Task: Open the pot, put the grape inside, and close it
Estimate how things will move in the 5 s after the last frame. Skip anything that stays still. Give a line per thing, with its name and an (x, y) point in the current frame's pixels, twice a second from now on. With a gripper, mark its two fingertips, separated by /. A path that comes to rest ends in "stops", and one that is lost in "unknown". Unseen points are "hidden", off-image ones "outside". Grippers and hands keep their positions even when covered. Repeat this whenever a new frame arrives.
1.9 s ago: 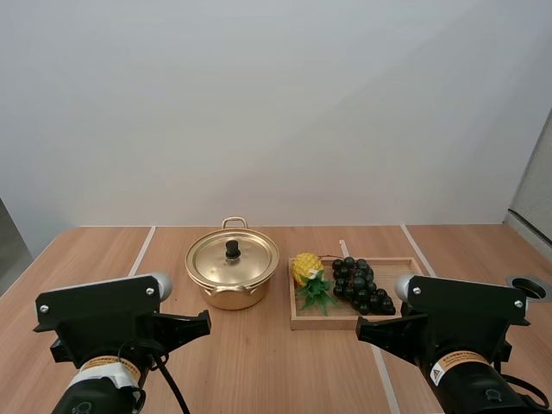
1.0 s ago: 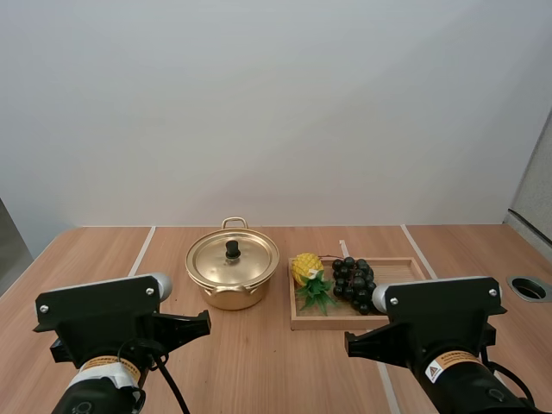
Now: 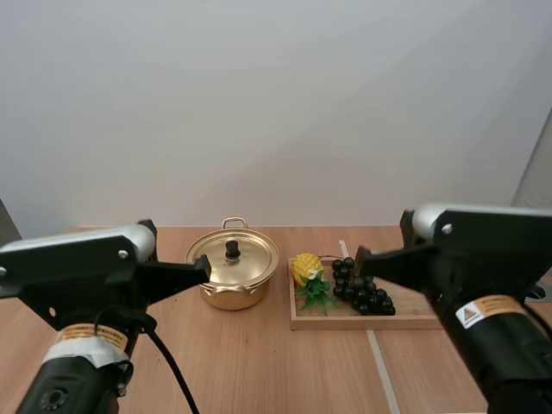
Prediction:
robot's left gripper: (145, 226)/(145, 226) (88, 111)/(88, 111) (46, 46)/(46, 46) outside outside outside (159, 106)/(205, 131) (195, 168)/(226, 191) (217, 204)/(238, 230) (216, 226)/(234, 251) (222, 222)/(239, 246)
robot's right gripper: (408, 218)/(408, 218) (507, 26)/(507, 26) outside outside outside outside (399, 44)/(472, 24) (392, 59)/(462, 39) (389, 73)/(456, 52) (388, 80)/(455, 59) (384, 87)/(449, 67)

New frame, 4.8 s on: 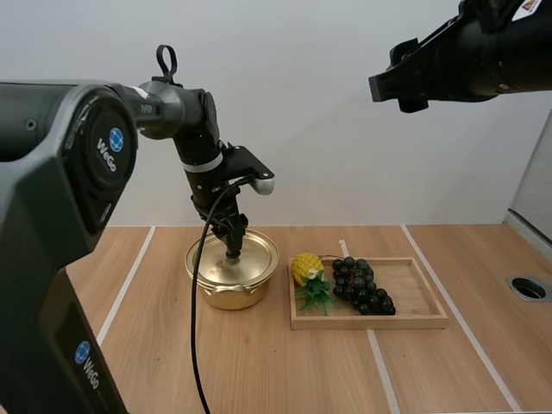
gold pot lid with black knob: (232, 257) (232, 257) (232, 257) (232, 257) (232, 257) (224, 208) (191, 95) (152, 0) hidden hidden hidden
robot's left gripper: (220, 223)/(237, 248) (236, 229)/(251, 254) (228, 227)/(243, 252) (231, 239)/(247, 263) (235, 247)/(242, 257) (230, 230)/(237, 238) (188, 73)/(202, 83) outside outside outside outside
robot's right gripper: (386, 83)/(452, 62) (384, 89)/(448, 69) (384, 92)/(448, 72) (384, 93)/(448, 73) (384, 93)/(448, 73) (384, 93)/(447, 73) (383, 88)/(447, 66) (369, 150)/(421, 128) (353, 222)/(390, 204) (343, 255)/(374, 240) (343, 276)/(372, 260)

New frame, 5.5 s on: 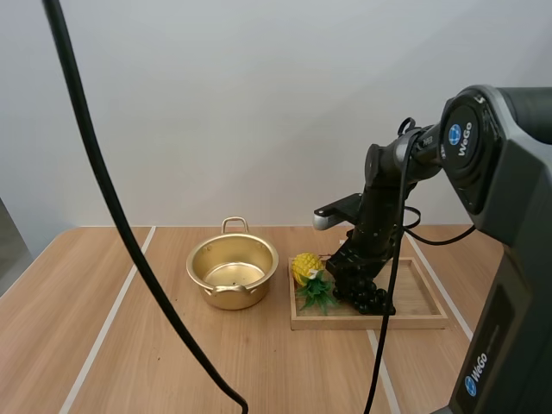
bunch of dark grapes: (361, 287) (362, 287) (359, 274) (361, 206) (323, 160) (282, 148) (251, 174) (228, 200) (233, 227) (238, 254) (240, 266)
robot's right gripper: (343, 292)/(371, 276) (344, 299)/(368, 286) (351, 281)/(364, 274) (364, 195)/(373, 190) (354, 116)/(363, 111) (274, 128)/(282, 123) (233, 153)/(240, 149) (228, 177)/(235, 173) (228, 209)/(234, 205) (235, 234)/(241, 230) (247, 253)/(252, 248)

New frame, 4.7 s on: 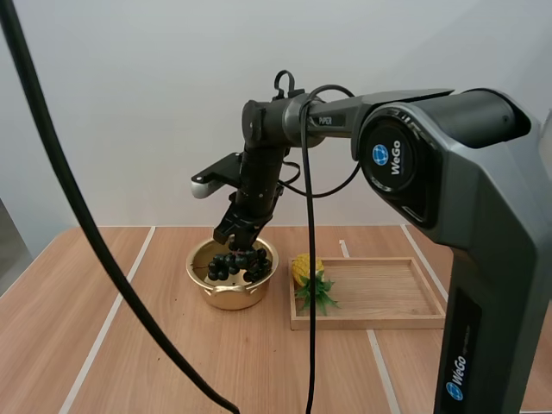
robot's left gripper: outside outside outside outside outside outside outside outside outside outside (195, 81)/(209, 92)
robot's right gripper: (242, 246)/(247, 242) (246, 263)/(251, 258) (241, 266)/(248, 260) (222, 252)/(247, 232) (237, 164)/(266, 136) (289, 119)/(325, 82) (349, 58)/(406, 16) (399, 11)/(401, 10) (399, 10)/(399, 10) (389, 34)/(389, 34) (372, 86)/(372, 86)

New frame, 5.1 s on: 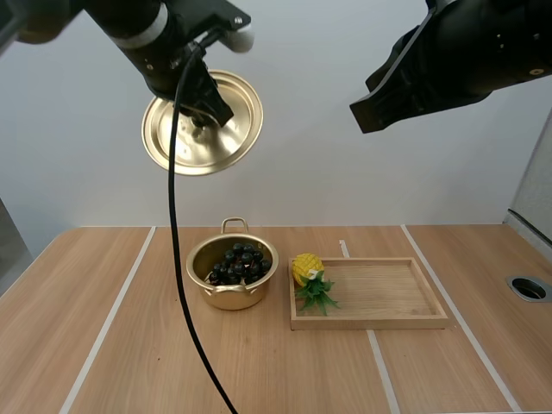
gold pot lid with black knob: (202, 122) (216, 184) (223, 211) (228, 231) (229, 246) (230, 255) stops
robot's left gripper: (198, 105)/(211, 116) (218, 173)/(226, 182) (223, 207)/(230, 214) (236, 224)/(242, 233) (232, 230)/(238, 238) (233, 243)/(239, 251) (234, 247)/(239, 254) (236, 246)/(242, 255) (224, 240)/(242, 260) (212, 116)/(237, 142) outside/(222, 19)
robot's right gripper: (372, 86)/(372, 86) (371, 86)/(371, 86) (371, 86)/(371, 86) (371, 86)/(371, 86) (371, 86)/(371, 86) (371, 86)/(371, 86) (371, 86)/(371, 86) (371, 86)/(371, 86) (370, 86)/(370, 86) (370, 86)/(370, 86) (389, 85)/(389, 85)

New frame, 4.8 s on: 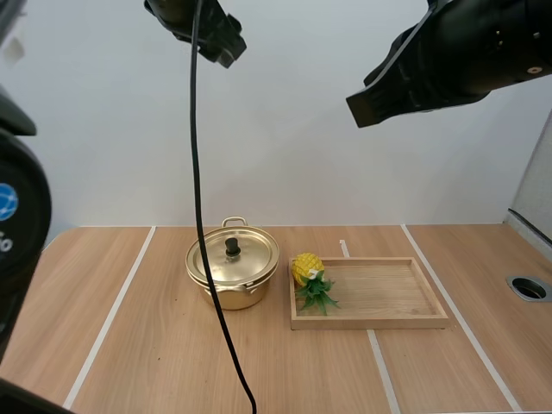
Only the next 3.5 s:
robot's left gripper: (192, 29)/(230, 60) outside outside outside outside (108, 152)/(109, 152) (145, 242)/(145, 242) (157, 286)/(157, 286)
robot's right gripper: (370, 86)/(370, 86) (473, 4)/(473, 4) outside outside (510, 6)/(510, 6) (462, 139)/(462, 139) (412, 251)/(412, 251) (406, 296)/(406, 296)

